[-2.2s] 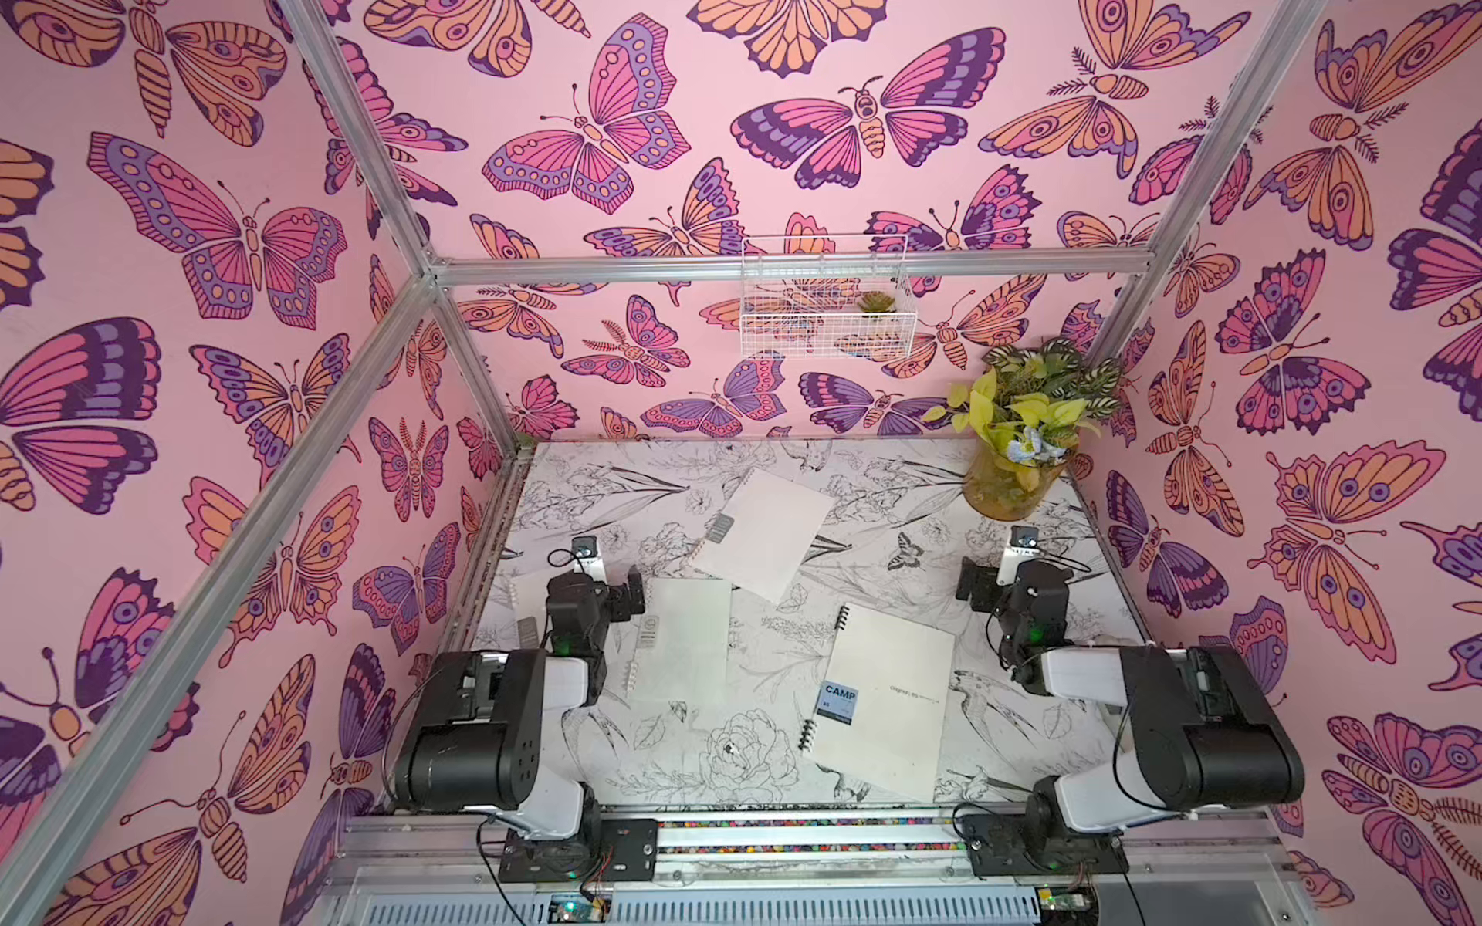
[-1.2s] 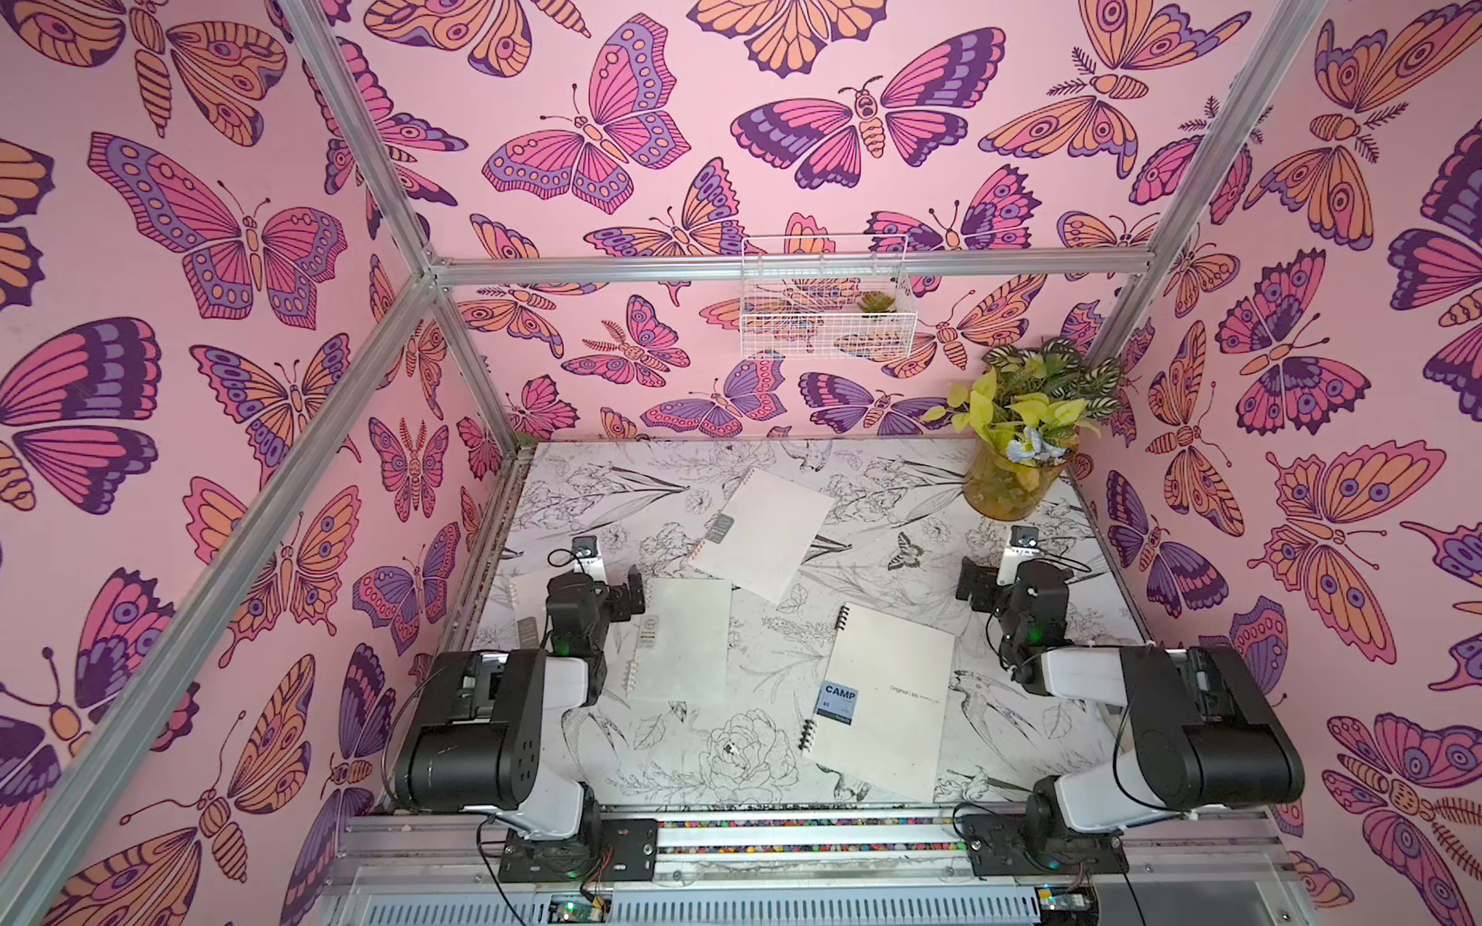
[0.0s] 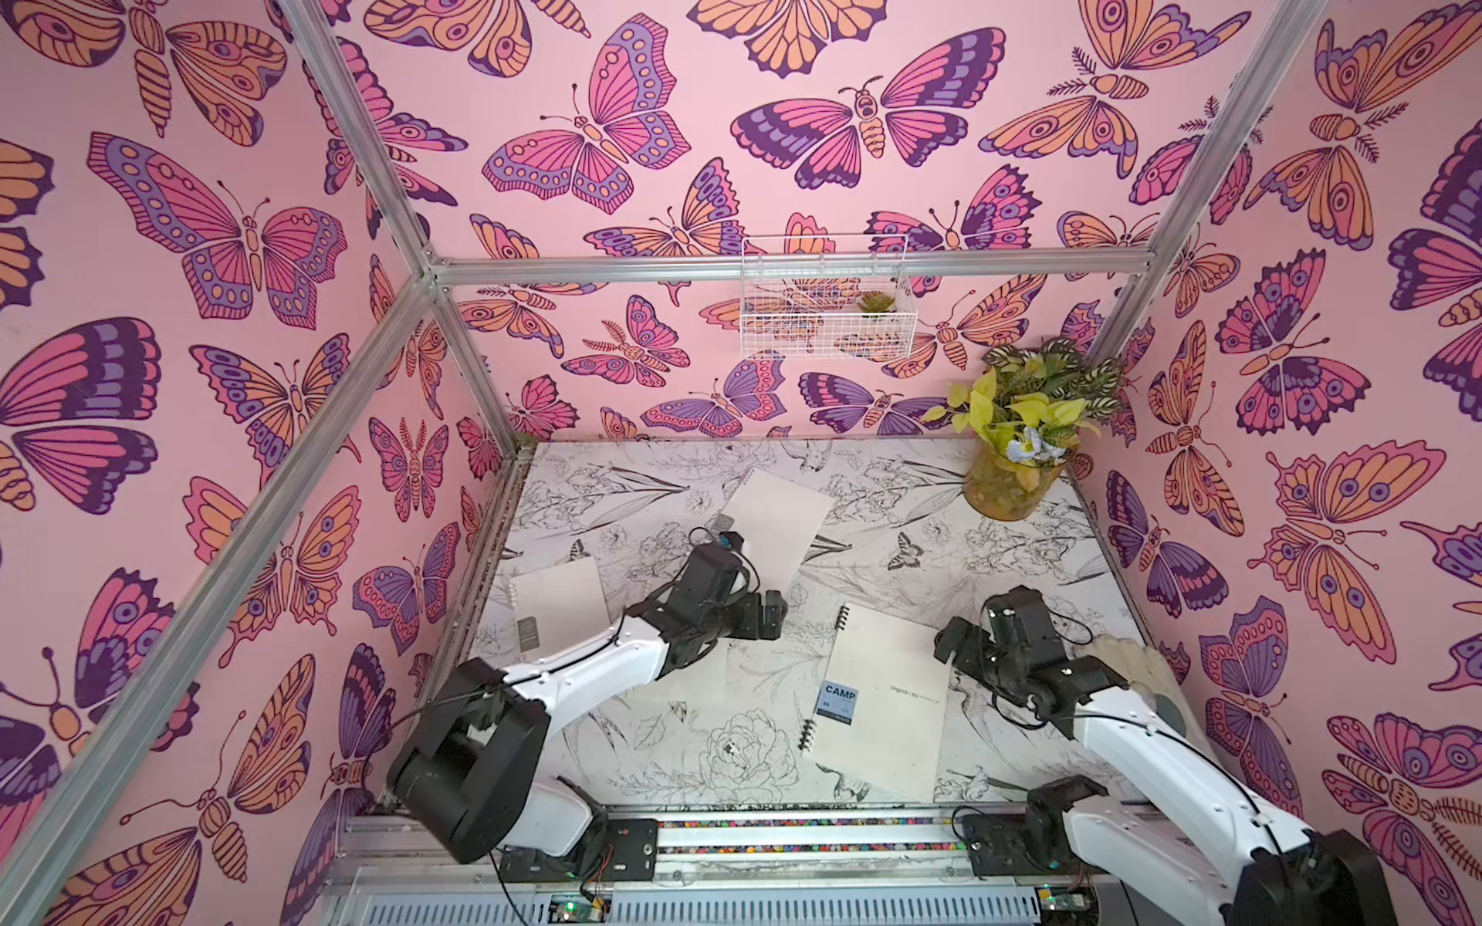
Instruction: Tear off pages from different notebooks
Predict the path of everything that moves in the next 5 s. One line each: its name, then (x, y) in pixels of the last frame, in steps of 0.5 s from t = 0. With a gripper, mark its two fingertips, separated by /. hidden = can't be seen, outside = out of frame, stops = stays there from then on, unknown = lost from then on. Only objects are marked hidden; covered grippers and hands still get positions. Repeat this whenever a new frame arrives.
cream spiral notebook with blue label: (880, 699) (866, 694) (855, 690) (853, 686) (844, 663) (840, 628) (837, 632) (836, 635) (836, 637) (835, 632) (827, 624)
robot's left gripper: (731, 603)/(784, 607) (808, 602)/(841, 606) (799, 578)/(832, 576) (768, 638)/(806, 631) (803, 609)/(827, 604) (808, 578)/(835, 572) (803, 583)/(832, 577) (797, 591)/(828, 585) (793, 597)/(832, 588) (745, 561)/(788, 545) (725, 528)/(765, 511)
robot's right gripper: (938, 637)/(988, 668) (900, 644)/(935, 665) (860, 595)/(889, 613) (873, 635)/(907, 649) (870, 627)/(898, 638) (876, 604)/(899, 614) (883, 607)/(898, 613) (881, 600)/(894, 606) (876, 593)/(876, 593) (866, 576)/(867, 577) (818, 559)/(823, 558)

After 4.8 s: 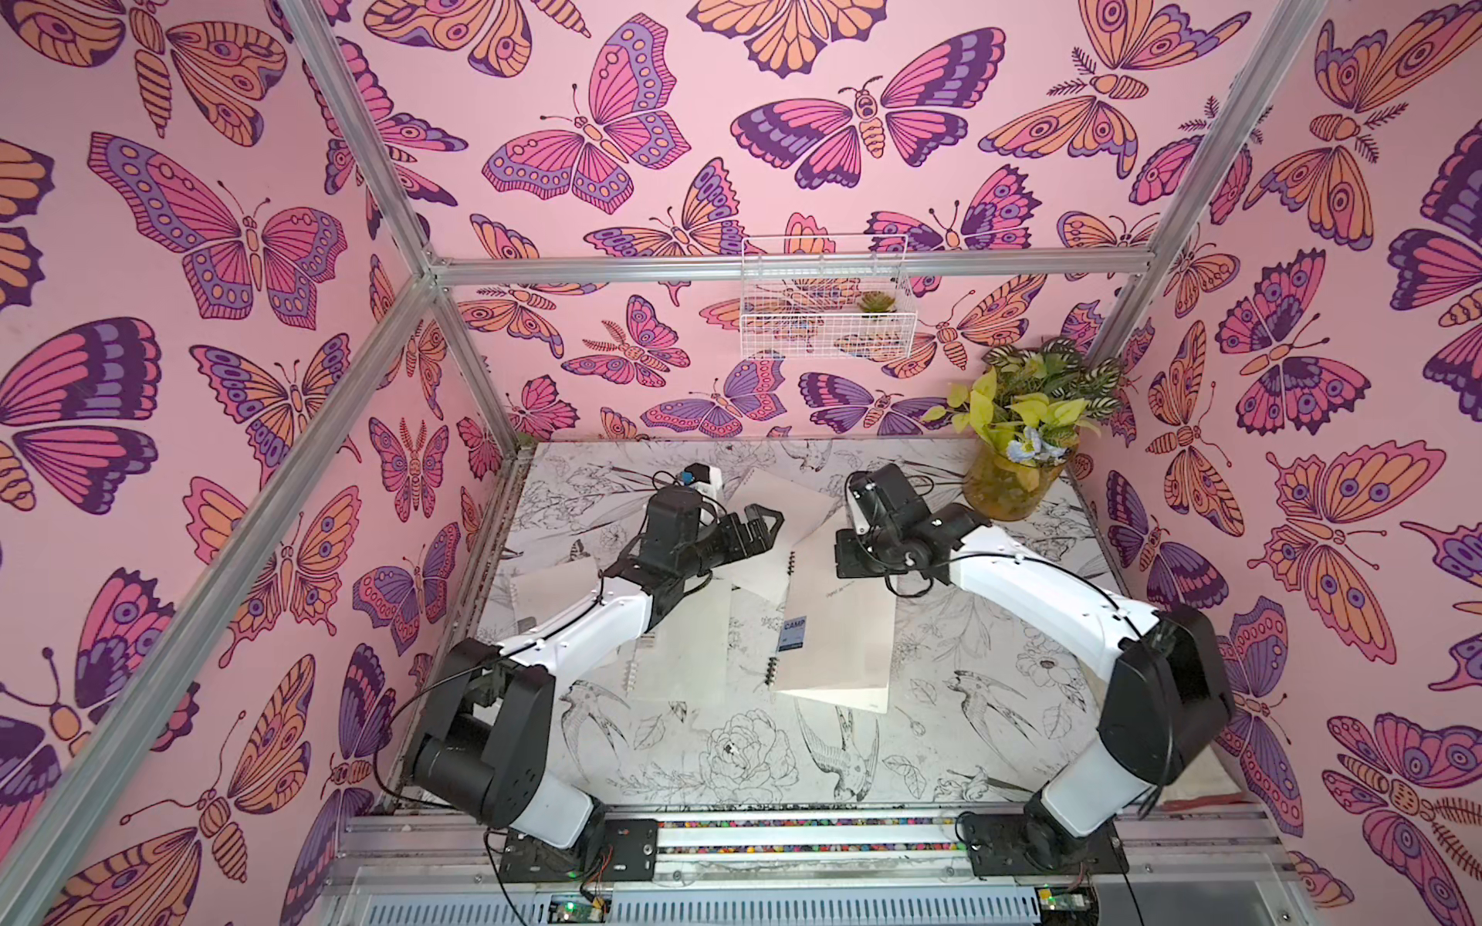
cream spiral notebook with blue label: (834, 625) (816, 627) (795, 648) stops
robot's left gripper: (740, 531)/(782, 517) (696, 539)/(735, 517) (682, 545)/(717, 521) (690, 562)/(717, 540) (698, 563)/(717, 547) stops
robot's right gripper: (842, 558)/(843, 558) (766, 577)/(780, 574) (687, 618)/(715, 608) (792, 584)/(825, 585) (828, 603)/(867, 607) (841, 599)/(875, 603) (850, 606)/(883, 611) (853, 606)/(880, 611) (855, 612)/(882, 614) stops

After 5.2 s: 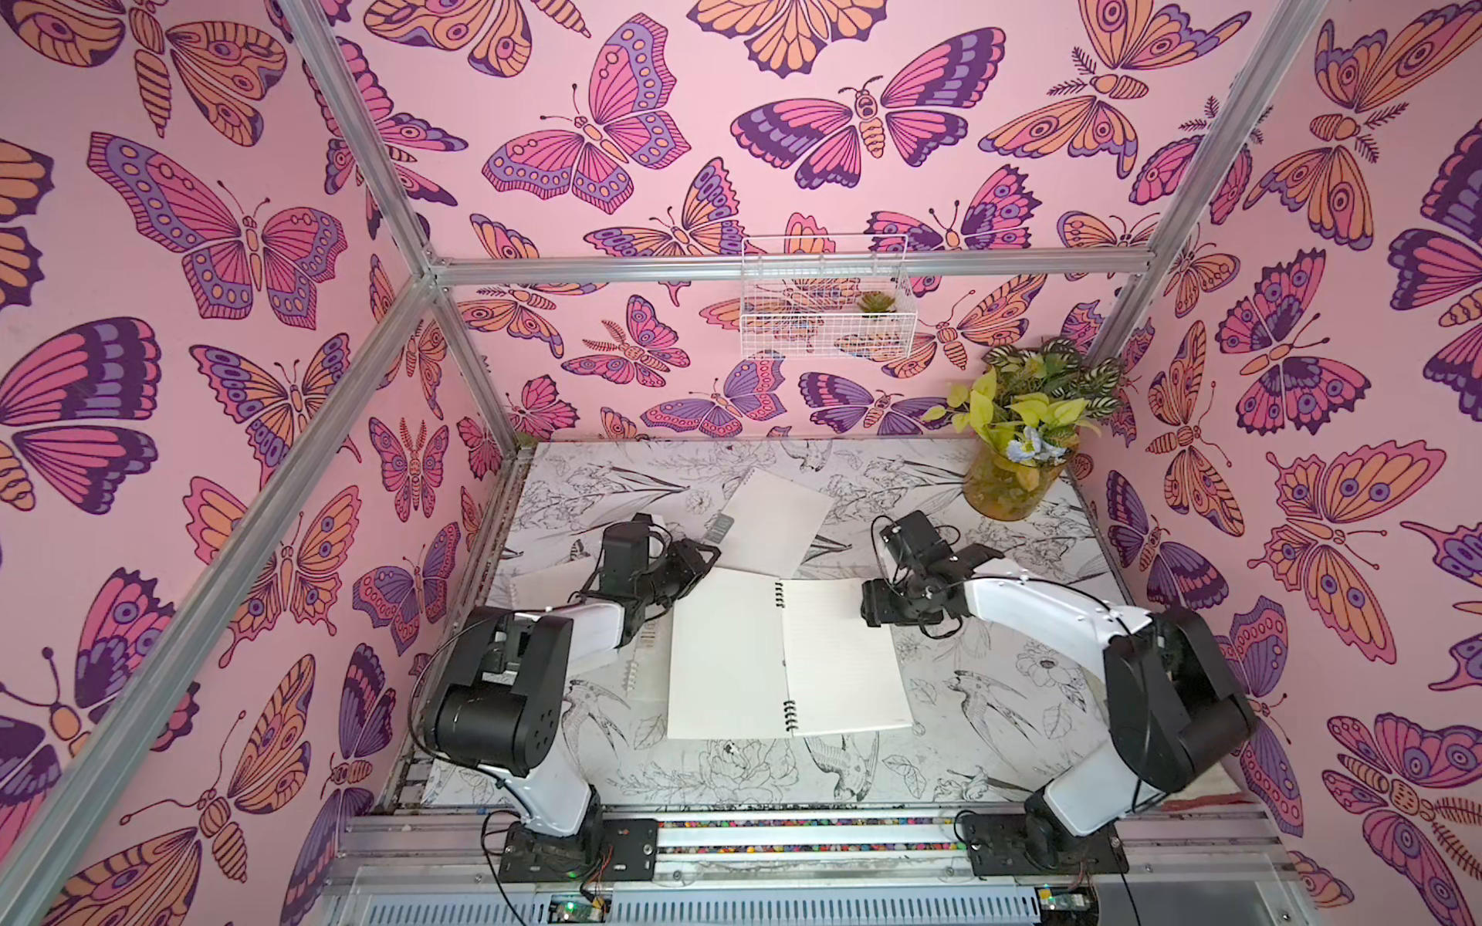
robot's right gripper: (862, 613)/(899, 612) (884, 688)/(920, 694) (880, 691)/(905, 697) (876, 683)/(906, 687) (841, 724)/(857, 664) (855, 762)/(840, 699) (850, 767)/(831, 703) (842, 743)/(830, 691) (846, 752)/(832, 692) (861, 769)/(843, 708) (857, 754)/(845, 708)

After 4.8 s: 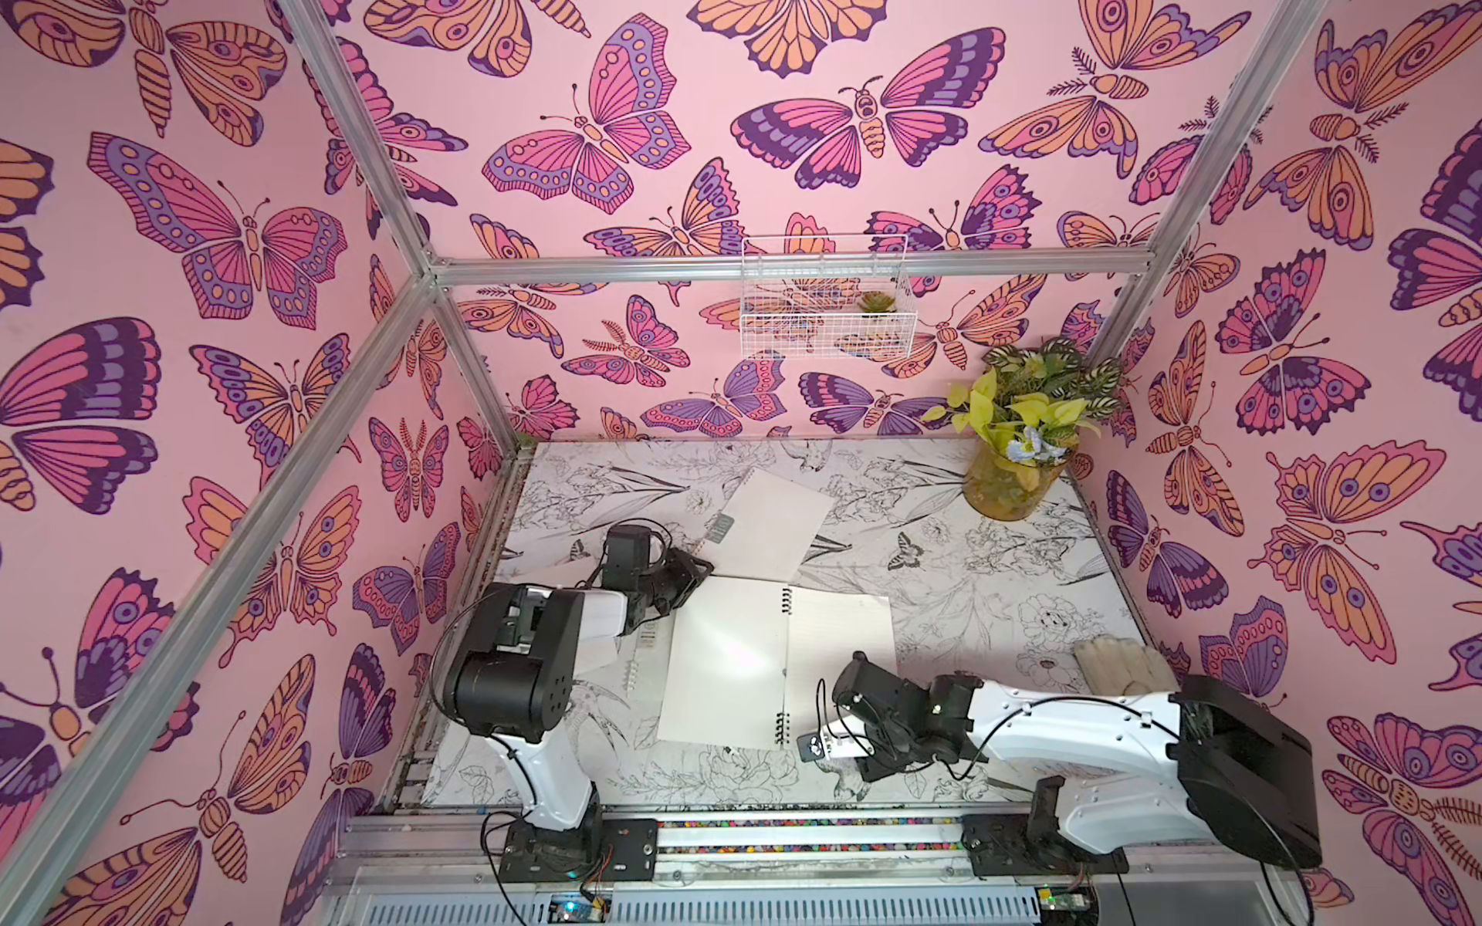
robot's right gripper: (858, 758)/(844, 706) (857, 753)/(845, 709) (858, 749)/(848, 701) (851, 742)/(844, 690) (863, 752)/(851, 691) (857, 743)/(847, 696) (861, 738)/(853, 691) (855, 695)/(870, 637) (852, 593)/(895, 580) (851, 601)/(885, 599) (857, 604)/(880, 603)

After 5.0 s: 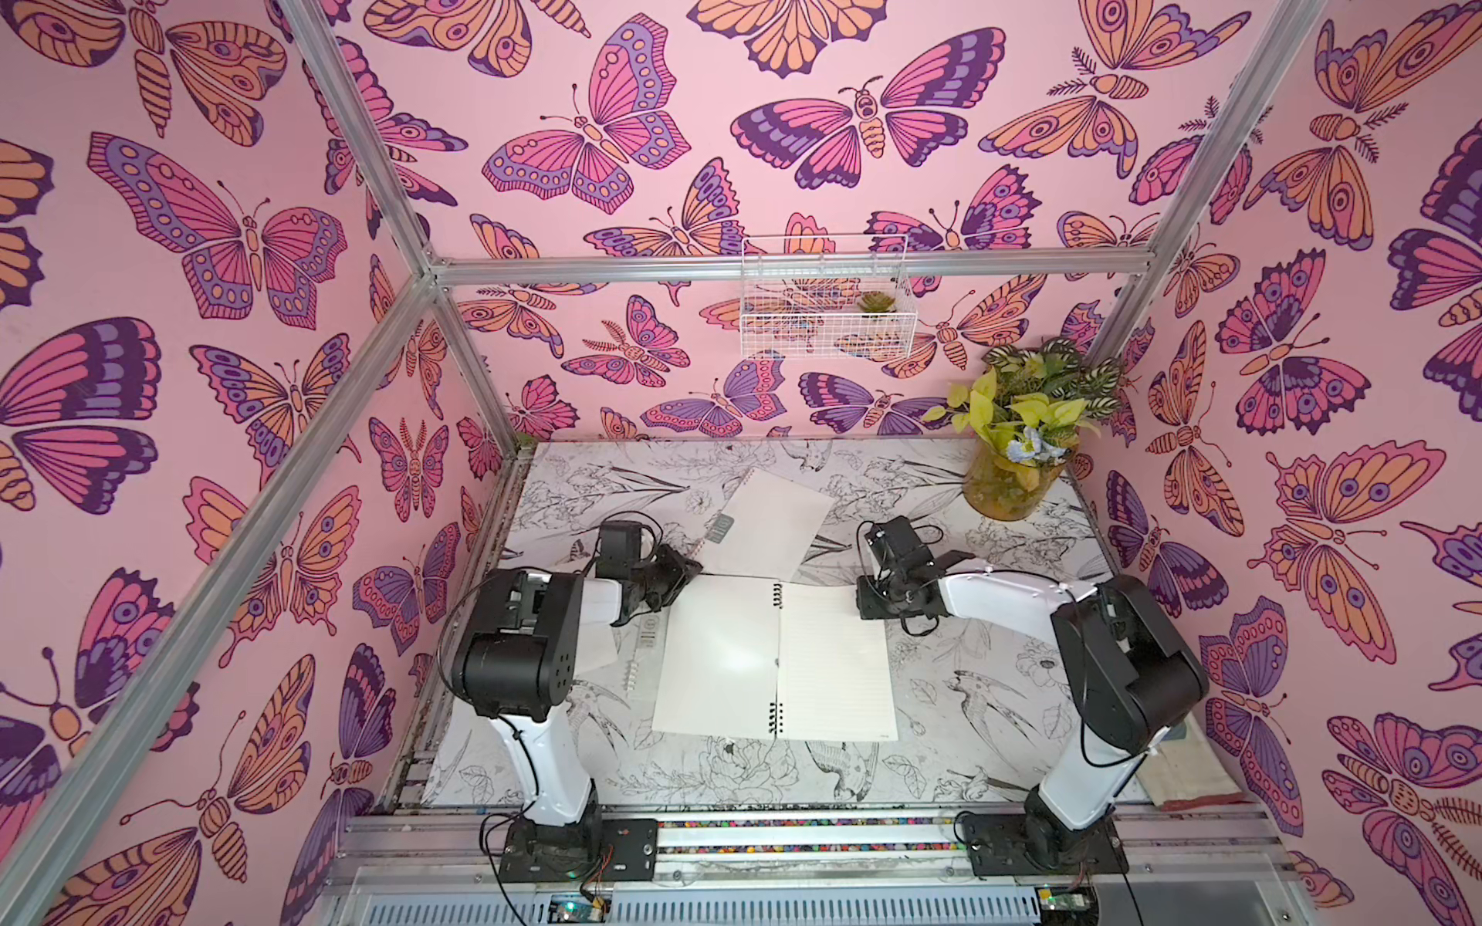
robot's left gripper: (697, 574)/(702, 566) (697, 574)/(702, 566) (697, 574)/(702, 566) (697, 575)/(702, 567) (696, 577)/(703, 567) (693, 576)/(706, 558) (673, 573)/(700, 545) (722, 574)/(763, 559) (738, 591)/(772, 576) stops
robot's right gripper: (857, 604)/(880, 603) (852, 602)/(875, 598) (853, 604)/(878, 597) (844, 600)/(871, 592) (828, 608)/(845, 602) (853, 611)/(872, 608) (862, 606)/(863, 606) (842, 586)/(847, 586) (817, 596)/(821, 598) (842, 604)/(852, 605) (843, 607)/(860, 605)

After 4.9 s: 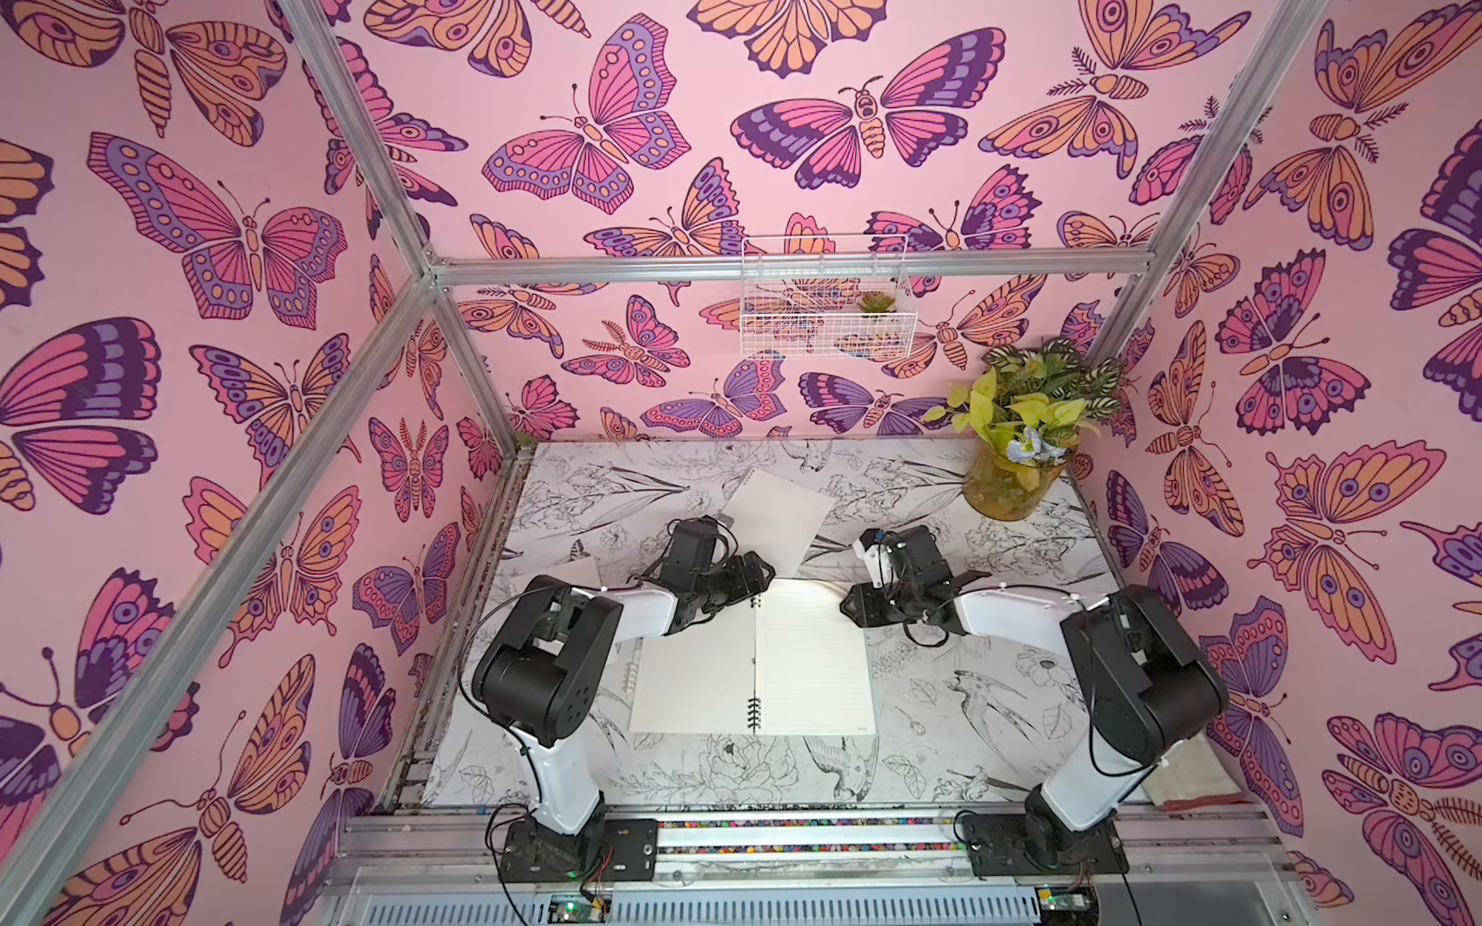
robot's right gripper: (841, 608)/(858, 606) (851, 612)/(869, 609) (843, 628)/(860, 628) (845, 633)/(862, 634) stops

